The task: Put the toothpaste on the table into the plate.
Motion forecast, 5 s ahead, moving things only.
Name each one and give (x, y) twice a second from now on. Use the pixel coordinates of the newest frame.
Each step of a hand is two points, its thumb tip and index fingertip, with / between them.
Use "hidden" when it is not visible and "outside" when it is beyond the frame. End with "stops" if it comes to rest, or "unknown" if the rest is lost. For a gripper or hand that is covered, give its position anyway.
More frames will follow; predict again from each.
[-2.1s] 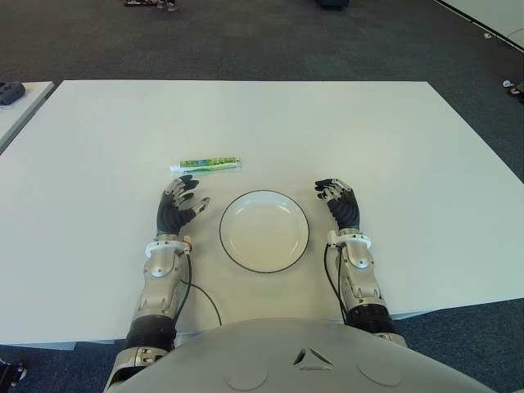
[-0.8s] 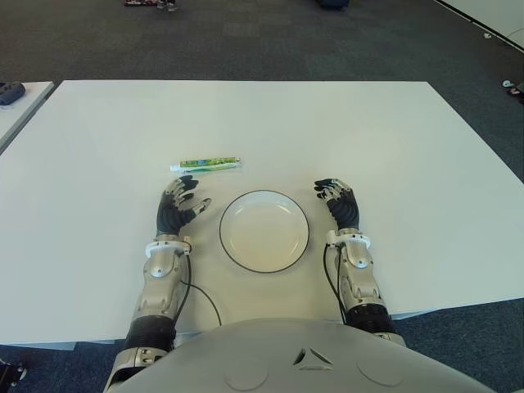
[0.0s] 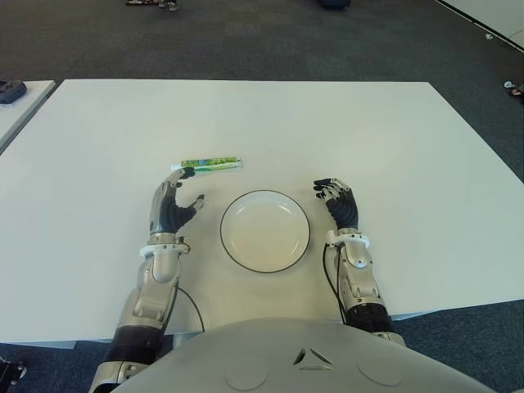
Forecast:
left robot hand: (202, 196)/(193, 170) (190, 167)/(183, 141) (190, 140)/(184, 113) (201, 137)/(198, 113) (212, 133)/(212, 114) (210, 145)/(212, 129) (206, 153)/(211, 138) (206, 162)/(214, 147) (207, 168)/(213, 154) (208, 173)/(212, 158) (209, 176)/(212, 161)

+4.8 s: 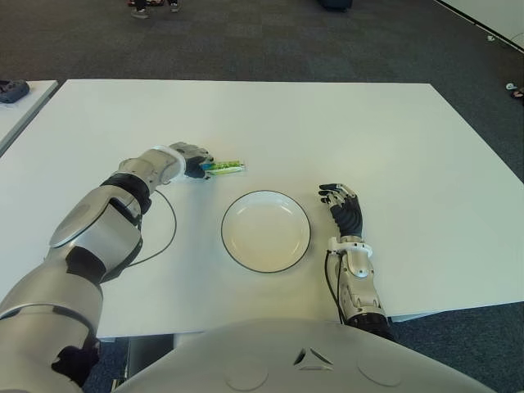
green and white toothpaste tube: (211, 169) (211, 167) (210, 165) (210, 165) (206, 162) (204, 162) (201, 163) (198, 164) (192, 159) (190, 155) (198, 148)
left robot hand: (208, 176)/(212, 161) (210, 177)/(212, 161) (208, 175)/(212, 161) (208, 174)/(212, 160) (205, 170)/(209, 158) (204, 169)/(207, 157) (202, 168)/(205, 156) (201, 168)/(201, 156) (195, 165)/(191, 153) (195, 164)/(187, 152) (204, 157)/(195, 144)
right robot hand: (328, 195)/(320, 187) (332, 196)/(323, 188) (333, 197)/(325, 189) (335, 198)/(327, 190) (336, 199)/(327, 191) (337, 199)/(328, 191) stops

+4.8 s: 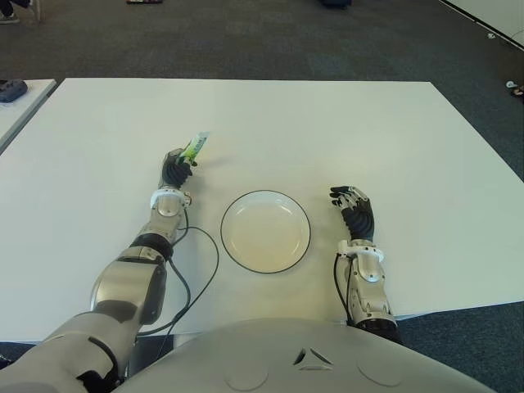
green and white toothpaste tube: (189, 153) (212, 141) (234, 137) (252, 164) (270, 192) (285, 215) stops
left robot hand: (195, 163)/(185, 151) (217, 149)/(211, 134) (237, 142)/(235, 126) (251, 167)/(253, 152) (265, 191)/(271, 178) (277, 211)/(285, 200) (277, 216)/(282, 205) (278, 213)/(286, 201) (278, 213)/(287, 201) (278, 213)/(287, 202) (277, 212)/(288, 183)

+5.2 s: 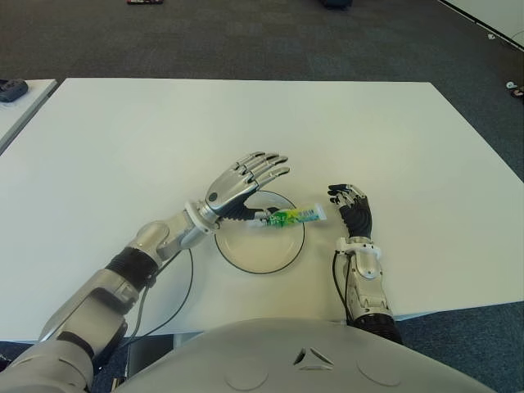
green and white toothpaste tube: (288, 218) (278, 215) (277, 218) stops
left robot hand: (277, 210)/(289, 170) (277, 201)/(285, 158) (273, 182)/(264, 125) (255, 161)/(237, 113) (219, 141)/(213, 126) (195, 149)/(196, 138) (194, 163)/(196, 154) (195, 167)/(200, 159) (209, 176)/(218, 168) (215, 183)/(224, 175) (215, 186)/(223, 178)

